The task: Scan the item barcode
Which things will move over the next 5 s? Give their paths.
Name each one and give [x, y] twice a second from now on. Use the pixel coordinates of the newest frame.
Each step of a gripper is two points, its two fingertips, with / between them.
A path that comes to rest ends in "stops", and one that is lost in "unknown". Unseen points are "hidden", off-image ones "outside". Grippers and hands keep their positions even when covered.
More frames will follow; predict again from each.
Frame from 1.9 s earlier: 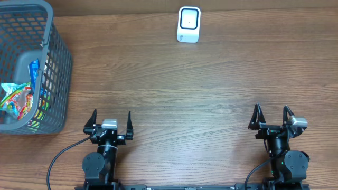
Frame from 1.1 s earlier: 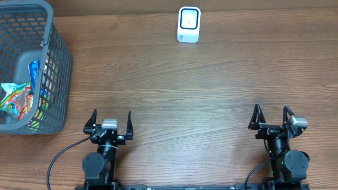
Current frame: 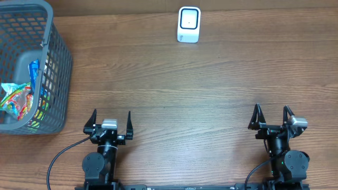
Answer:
robot's left gripper: [98, 110]/[127, 112] [98, 112]/[127, 115] [87, 111]/[121, 114] [85, 80]/[120, 87] [88, 53]/[122, 62] [90, 35]/[122, 42] outside/[13, 48] [14, 79]/[37, 63] [29, 67]/[53, 58] [44, 73]/[64, 66] [64, 77]/[64, 77]
robot's right gripper: [256, 105]/[284, 106] [251, 106]/[278, 104] [252, 107]/[280, 103] [259, 105]/[289, 101] [258, 78]/[289, 77] [246, 63]/[275, 64] stops

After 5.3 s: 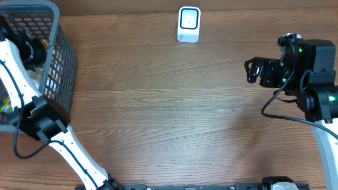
beige and brown snack bag: [48, 68] [44, 53] [49, 64] [43, 69] [44, 68] [45, 67] [45, 65] stops
robot's left gripper: [46, 58]/[46, 58] [43, 23]/[43, 23] [59, 27]/[75, 22] outside/[8, 40] [20, 77]/[40, 62] [36, 80]/[56, 65] [51, 78]/[52, 78] [8, 48]/[8, 48] outside/[21, 42] [31, 77]/[50, 65] [39, 76]/[53, 66]

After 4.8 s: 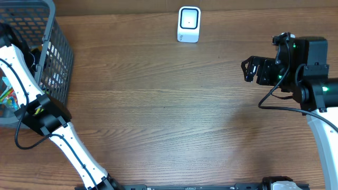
beige and brown snack bag: [43, 64] [45, 64] [45, 64] [38, 58] [57, 37] [129, 51] [158, 89] [155, 107] [161, 102] stops
robot's left gripper: [38, 76]/[52, 67] [44, 80]/[59, 69] [54, 79]/[57, 77] [47, 70]/[47, 70] [26, 28]/[26, 28] [139, 63]/[139, 63] [158, 92]/[158, 92] [136, 76]/[158, 74] [18, 56]/[44, 36] [1, 92]/[21, 69] [20, 111]/[38, 90]

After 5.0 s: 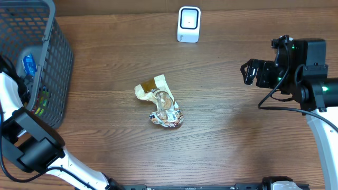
green Haribo candy bag: [26, 99] [25, 98] [17, 87] [82, 46] [141, 96] stops
blue cookie packet: [34, 73] [34, 73] [34, 73] hidden [34, 73] [34, 73] [34, 73] [34, 73] [35, 73] [40, 71] [43, 74]
robot's left gripper: [20, 111]/[38, 90] [34, 108]/[35, 107] [22, 91]/[22, 91] [85, 57]/[85, 57] [137, 97]/[142, 96] [105, 62]/[129, 54] [3, 85]/[21, 66] [26, 89]/[41, 73] [42, 94]/[53, 83] [48, 89]/[49, 89] [35, 77]/[35, 76]

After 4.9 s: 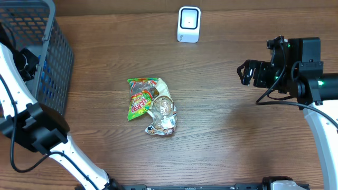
blue cookie packet: [43, 74] [43, 74] [38, 68] [30, 45] [110, 49] [154, 95] [163, 104] stops
robot's left gripper: [35, 76]/[35, 76] [31, 80]/[44, 70] [52, 88]/[53, 88] [10, 58]/[10, 57] [127, 71]/[128, 71] [148, 110]/[159, 110] [89, 45]/[112, 39] outside/[22, 64] [11, 92]/[33, 77] outside/[13, 80] [7, 102]/[26, 89]

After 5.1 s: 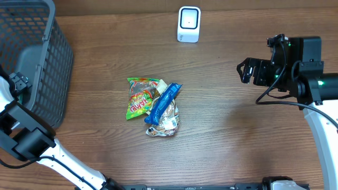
teal wipes packet: [13, 92] [16, 87] [16, 91] [20, 89] [27, 88] [36, 32] [118, 52] [152, 96] [149, 102] [151, 97] [151, 97]
robot's left gripper: [5, 101]/[24, 87] [24, 100]/[24, 100] [9, 84]/[32, 70] [11, 86]/[35, 76] [33, 88]/[34, 88] [22, 32]/[23, 31] [126, 40]/[127, 40] [154, 95]/[155, 95] [147, 102]/[159, 103] [149, 64]/[164, 66] [110, 39]/[128, 39]

